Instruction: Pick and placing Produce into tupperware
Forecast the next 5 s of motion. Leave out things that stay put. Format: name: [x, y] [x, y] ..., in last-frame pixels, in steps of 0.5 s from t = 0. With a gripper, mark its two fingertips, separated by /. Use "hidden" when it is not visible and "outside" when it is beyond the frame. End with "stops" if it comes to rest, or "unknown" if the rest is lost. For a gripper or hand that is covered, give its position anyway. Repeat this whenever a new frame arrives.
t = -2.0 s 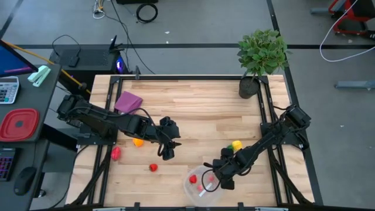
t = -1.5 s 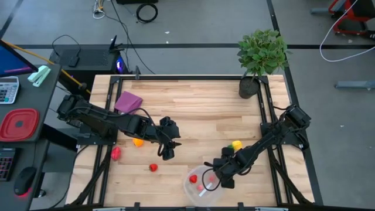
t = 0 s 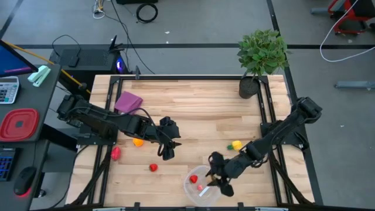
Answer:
tan toy potato: [213, 179] [207, 184] [209, 188] hidden [213, 190] stops
yellow toy pineapple: [236, 145] [236, 145] [236, 145] [236, 145] [236, 145] [236, 145] hidden hidden hidden hidden [214, 166]
robot's right gripper: [208, 185]/[206, 177] [206, 190]/[204, 182] [206, 192]/[204, 184] [203, 190]/[201, 180] [223, 172]/[222, 163] [234, 156]/[233, 147] [237, 150]/[237, 141] [236, 150]/[236, 140] [233, 152]/[233, 142] [232, 150]/[232, 143] [217, 165]/[217, 157]

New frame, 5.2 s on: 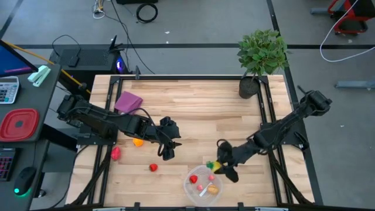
yellow toy pineapple: [214, 166] [208, 172] [201, 178] stops
robot's left gripper: [180, 137]/[181, 144] [181, 137]/[182, 144] [181, 137]/[182, 144] [181, 137]/[181, 144] [180, 137]/[181, 144] [168, 152]/[169, 158] [153, 168]/[155, 174] [153, 165]/[155, 172] stops
robot's right gripper: [214, 173]/[214, 166] [204, 189]/[203, 181] [203, 188]/[203, 179] [205, 185]/[204, 176] [204, 185]/[203, 174] [215, 175]/[214, 163] [223, 166]/[223, 153] [221, 170]/[221, 158] stops

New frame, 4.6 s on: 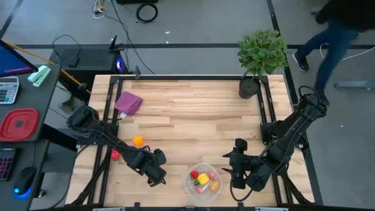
red toy strawberry: hidden hidden hidden hidden hidden hidden hidden hidden [192, 168] [196, 177] [195, 184]
robot's left gripper: [153, 163]/[156, 172] [153, 160]/[157, 169] [152, 164]/[155, 173] [151, 161]/[154, 170] [150, 161]/[153, 170] [151, 162]/[154, 169] [153, 161]/[155, 168] [175, 163]/[177, 170] [192, 165]/[192, 173] [198, 174]/[197, 183] [197, 181]/[195, 189]

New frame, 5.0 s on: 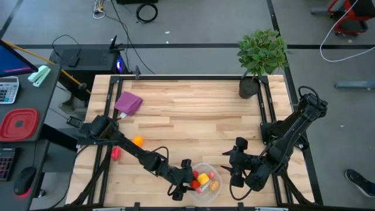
robot's left gripper: [197, 181]/[195, 189] [195, 182]/[193, 191] [196, 178]/[194, 187] [196, 175]/[194, 183] [157, 139]/[159, 149] [137, 141]/[138, 151] [134, 140]/[135, 149] [136, 136]/[136, 146] [129, 129]/[134, 137] [116, 129]/[124, 134] [131, 138]/[138, 142]

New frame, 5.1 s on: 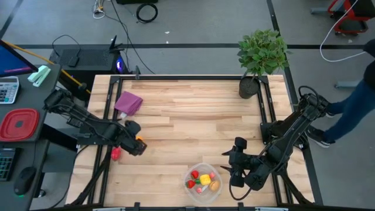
robot's left gripper: [133, 139]/[140, 143] [137, 138]/[141, 144] [135, 136]/[135, 143] [136, 137]/[133, 144] [136, 135]/[132, 143] [137, 134]/[131, 140] [140, 135]/[132, 141] [141, 138]/[133, 144] [140, 138]/[132, 144] [139, 138]/[133, 144] [141, 133]/[135, 138]
robot's right gripper: [221, 166]/[222, 154] [221, 166]/[222, 154] [221, 166]/[222, 154] [219, 163]/[221, 151] [215, 151]/[220, 141] [214, 148]/[219, 139] [213, 150]/[219, 142] stops

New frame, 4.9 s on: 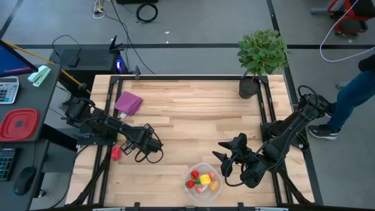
toy orange: hidden hidden [182, 171] [193, 179] [197, 184] [196, 186] [194, 188] stops
robot's left gripper: [139, 136]/[134, 141] [162, 138]/[156, 143] [186, 168]/[180, 174] [201, 180]/[195, 186] [197, 182]/[191, 189] [200, 181]/[192, 189] [188, 154]/[184, 164] [138, 140]/[136, 150] [111, 140]/[111, 149] [110, 145]/[109, 154] [111, 152]/[110, 157]

